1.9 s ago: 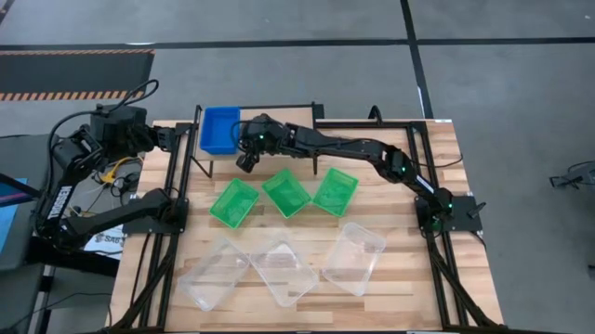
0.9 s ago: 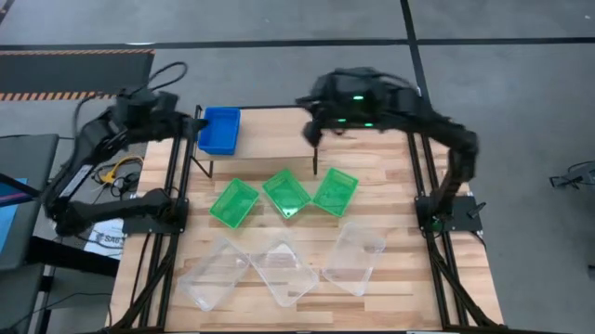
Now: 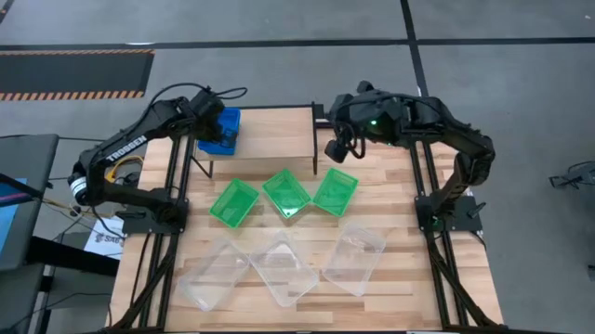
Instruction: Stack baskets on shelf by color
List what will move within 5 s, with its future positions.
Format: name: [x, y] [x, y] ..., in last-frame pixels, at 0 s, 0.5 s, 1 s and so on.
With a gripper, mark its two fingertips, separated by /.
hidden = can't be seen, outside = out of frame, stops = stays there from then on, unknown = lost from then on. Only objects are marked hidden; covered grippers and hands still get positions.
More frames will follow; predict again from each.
robot's left gripper: [219, 133]/[219, 133] [209, 129]/[209, 129] [203, 124]/[203, 124] [198, 121]/[198, 121] [201, 114]/[201, 114] [225, 113]/[225, 113] [238, 122]/[238, 122] [232, 116]/[232, 116] [233, 115]/[233, 115] [248, 107]/[249, 107] [236, 141]/[241, 149]
robot's right gripper: [324, 117]/[324, 117] [319, 120]/[320, 119] [319, 122]/[319, 121] [318, 125]/[319, 123] [317, 129]/[318, 128] [318, 129]/[318, 128] [320, 130]/[320, 129] [321, 131]/[322, 130] [321, 131]/[322, 130] [338, 148]/[339, 146] [350, 207]/[356, 195]

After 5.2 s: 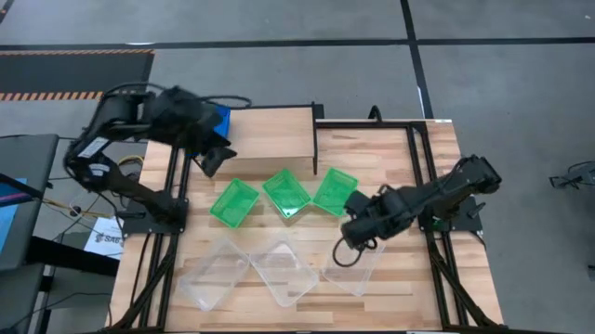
clear plastic container: [353, 259] [353, 259] [353, 259] [353, 259] [353, 259] [353, 259] [353, 259] [353, 259] [352, 260] [354, 256] [353, 219]
robot's left gripper: [230, 145]/[235, 153] [216, 148]/[219, 159] [214, 146]/[217, 158] [214, 148]/[218, 159] [214, 145]/[218, 157] [212, 152]/[214, 165] [208, 156]/[212, 167] stops
robot's right gripper: [361, 221]/[369, 209] [363, 236]/[370, 224] [362, 241]/[367, 229] [364, 237]/[368, 226] [359, 227]/[367, 219] [324, 259]/[326, 254] [335, 278]/[341, 269] [335, 290]/[340, 277] [339, 289]/[345, 276] [345, 286]/[345, 285] [338, 245]/[338, 245]

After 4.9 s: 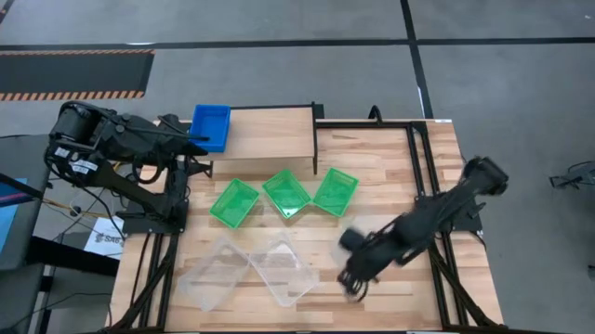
clear plastic container: [361, 246] [323, 113] [275, 101] [274, 106] [272, 115] [272, 120] [272, 121] [272, 121] [272, 121] [256, 127] [251, 129]
robot's left gripper: [208, 154]/[210, 167] [191, 138]/[195, 150] [179, 122]/[185, 133] [177, 117]/[184, 126] [177, 116]/[184, 125] [176, 115]/[183, 124] [176, 115]/[183, 124] [176, 115]/[183, 124] [174, 113]/[181, 122] [169, 110]/[176, 119] [168, 110]/[175, 118]
robot's right gripper: [343, 268]/[343, 268] [302, 149]/[302, 149] [271, 139]/[271, 139] [271, 142]/[271, 142] [271, 149]/[271, 149] [272, 149]/[273, 141] [268, 133]/[270, 120] [295, 118]/[300, 109] [301, 126]/[305, 118] [275, 126]/[279, 118] [282, 131]/[286, 124]

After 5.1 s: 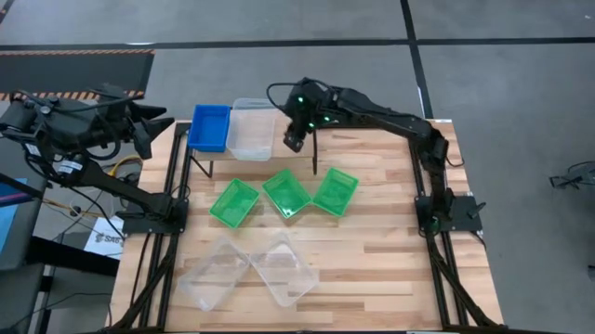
clear plastic container: [284, 268] [284, 268] [284, 268] [284, 268] [288, 267] [297, 245] [274, 128] [266, 104] [261, 103] [259, 86] [259, 81]
robot's left gripper: [168, 111]/[175, 120] [180, 129]/[186, 138] [183, 136]/[188, 144] [183, 137]/[188, 145] [183, 138]/[188, 145] [182, 135]/[188, 142] [181, 131]/[187, 139] [181, 129]/[187, 138] [179, 124]/[186, 133] [178, 112]/[185, 121] [177, 99]/[185, 108]
robot's right gripper: [284, 136]/[288, 129] [308, 233]/[307, 222] [308, 289]/[301, 272] [311, 291]/[304, 277] [313, 284]/[309, 274] [315, 291]/[315, 290] [272, 161]/[272, 161] [256, 132]/[256, 132] [257, 137]/[257, 136] [255, 123]/[255, 122] [254, 121]/[254, 120]

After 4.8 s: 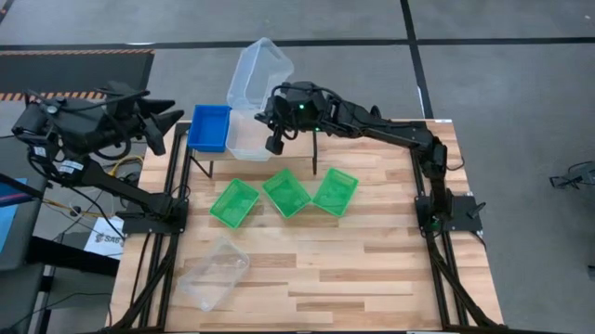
clear plastic container: [260, 79] [258, 83] [263, 94] [260, 104] [260, 111] [262, 118] stops
robot's right gripper: [255, 118]/[255, 117] [255, 124]/[255, 123] [261, 131]/[262, 130] [260, 141]/[260, 140] [261, 142]/[261, 141] [264, 147]/[264, 144] [260, 143]/[261, 132] [264, 144]/[265, 132] stops

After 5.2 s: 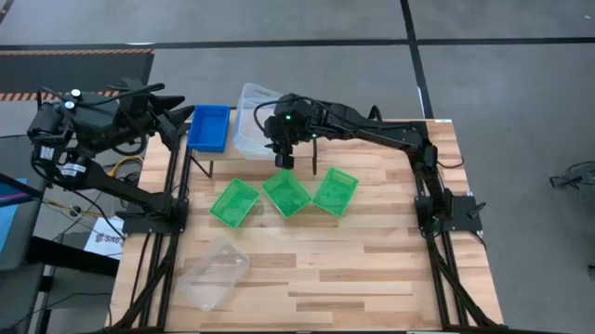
clear plastic container: [261, 119] [261, 119] [261, 119] [261, 119] [261, 119] [261, 119] [261, 119] [261, 118] [262, 113] [263, 108] [263, 104]
robot's right gripper: [266, 147]/[266, 135] [265, 147]/[266, 135] [265, 145]/[266, 133] [265, 145]/[266, 133] [265, 147]/[265, 135] [264, 149]/[264, 137] [265, 148]/[265, 136] [264, 153]/[263, 142] [264, 143]/[264, 142] [263, 130]/[263, 130] [270, 134]/[270, 134]

